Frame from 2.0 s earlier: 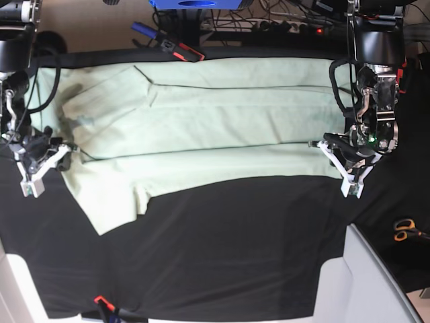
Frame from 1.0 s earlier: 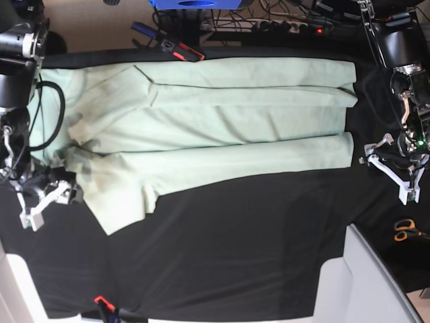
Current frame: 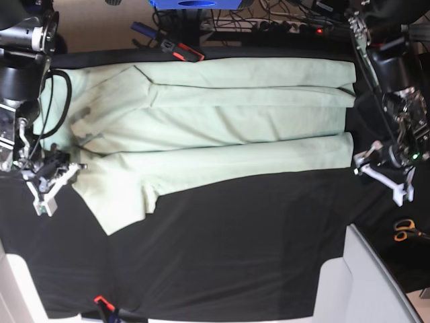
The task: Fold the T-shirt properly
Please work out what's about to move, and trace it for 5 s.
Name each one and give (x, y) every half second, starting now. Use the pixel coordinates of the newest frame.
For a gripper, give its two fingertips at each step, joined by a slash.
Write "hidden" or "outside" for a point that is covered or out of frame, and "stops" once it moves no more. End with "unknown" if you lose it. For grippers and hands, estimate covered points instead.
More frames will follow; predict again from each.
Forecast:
light green T-shirt: (187, 127) (187, 127) (187, 127) (187, 128) (188, 130) (190, 133) (192, 139) (191, 141) (189, 135) (185, 126) (183, 118)
robot's left gripper: (385, 161)/(360, 170) (355, 163)/(328, 169) (349, 159)/(321, 165) (334, 164)/(333, 164) (334, 171)/(333, 172) (341, 193)/(340, 193) (345, 205)/(343, 206) (345, 208)/(344, 208) (346, 189)/(344, 190) (345, 165)/(343, 165) (334, 146)/(333, 146)
robot's right gripper: (76, 175)/(75, 175) (75, 175)/(74, 175) (75, 175)/(74, 175) (75, 175)/(74, 175) (74, 183)/(73, 183) (67, 196)/(66, 196) (61, 208)/(60, 208) (52, 216)/(51, 216) (55, 207)/(53, 207) (57, 176)/(56, 176) (59, 169)/(58, 169)

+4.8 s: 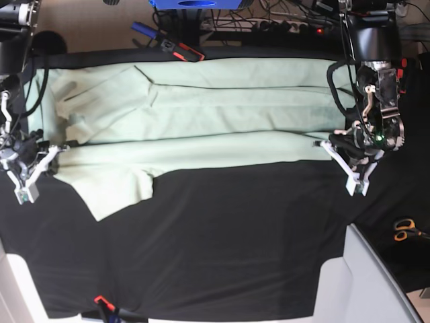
light green T-shirt: (183, 120) (183, 115) (184, 113) (184, 113) (184, 113) (184, 113) (184, 113) (184, 113) (185, 112) (188, 110) (190, 108)
robot's left gripper: (336, 153)/(334, 153) (339, 138)/(337, 138) (343, 125)/(341, 124) (343, 124)/(336, 122) (408, 149)/(374, 150) (417, 90)/(394, 91) (393, 75)/(392, 75) (393, 73)/(392, 73) (395, 75)/(394, 75) (396, 80)/(395, 80) (399, 87)/(398, 87)
robot's right gripper: (56, 169)/(55, 169) (55, 159)/(54, 159) (58, 152)/(57, 152) (60, 140)/(45, 140) (57, 186)/(39, 188) (100, 190)/(77, 193) (115, 189)/(92, 192) (104, 188)/(104, 188) (104, 181)/(103, 182) (96, 145)/(95, 145) (104, 106)/(103, 107)

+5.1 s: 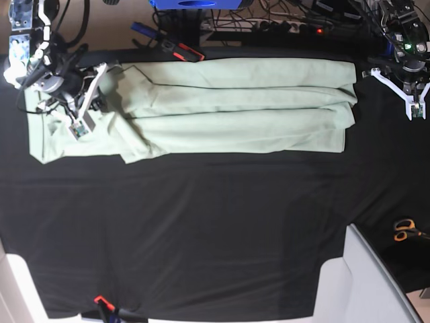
robot's left gripper: (399, 87)/(398, 87) (399, 87)/(398, 87) (398, 85)/(397, 85) (403, 94)/(382, 97) (386, 105)/(368, 112) (363, 100)/(341, 103) (354, 103)/(332, 107) (365, 99)/(342, 98) (360, 104)/(339, 106) (363, 102)/(341, 103) (355, 107)/(334, 110)
robot's right gripper: (104, 102)/(103, 102) (106, 91)/(105, 92) (120, 75)/(106, 80) (90, 81)/(64, 86) (91, 79)/(65, 84) (97, 76)/(72, 84) (97, 76)/(72, 84) (100, 74)/(75, 81) stops

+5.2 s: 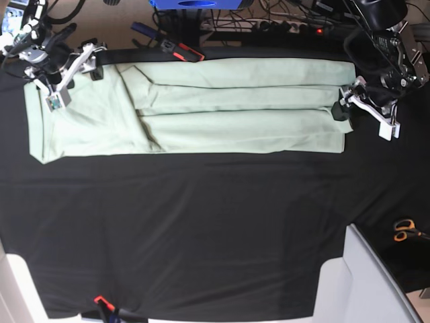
light green T-shirt: (190, 108) (190, 108) (191, 108) (185, 108) (171, 108) (162, 108) (155, 108) (149, 108) (147, 108) stops
robot's left gripper: (352, 109)/(332, 112) (337, 108)/(327, 108) (333, 107)/(331, 107) (307, 104)/(304, 103) (275, 104)/(272, 103) (234, 112)/(231, 111) (200, 119)/(197, 117) (190, 107)/(188, 105) (190, 107)/(188, 105) (179, 103)/(177, 100) (180, 112)/(178, 109)

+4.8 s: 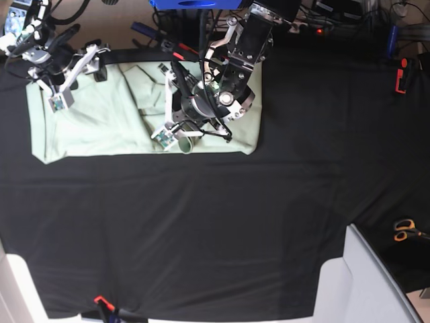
robot's left gripper: (180, 105)/(179, 103) (181, 113)/(179, 111) (183, 116)/(174, 105) (152, 135)/(140, 123) (306, 129)/(305, 128) (299, 99)/(298, 98) (241, 83)/(240, 83) (210, 82)/(209, 82) (181, 84)/(180, 84) (157, 77)/(156, 76) (184, 102)/(183, 101)
robot's right gripper: (104, 75)/(80, 82) (104, 76)/(80, 83) (104, 76)/(80, 83) (104, 76)/(80, 83) (134, 87)/(123, 93) (143, 98)/(143, 98) (105, 92)/(105, 93) (106, 88)/(105, 88) (106, 90)/(106, 90) stops

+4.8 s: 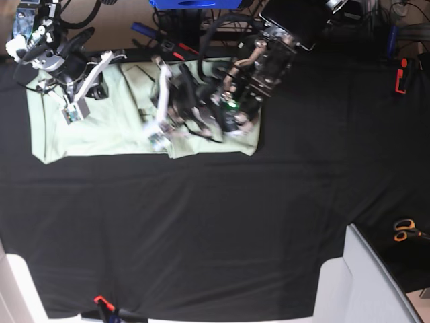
robot's left gripper: (160, 93)/(159, 92) (184, 96)/(183, 95) (171, 74)/(170, 74) (235, 136)/(235, 136) (341, 91)/(340, 91) (337, 84)/(336, 84) stops
robot's right gripper: (106, 92)/(106, 92) (106, 92)/(105, 92) (106, 92)/(105, 92) (96, 100)/(96, 100) (30, 135)/(26, 135) (38, 128)/(16, 118) (46, 121)/(28, 109) (66, 118)/(47, 109) (80, 117)/(61, 109) (89, 110)/(76, 106) (91, 103)/(88, 103)

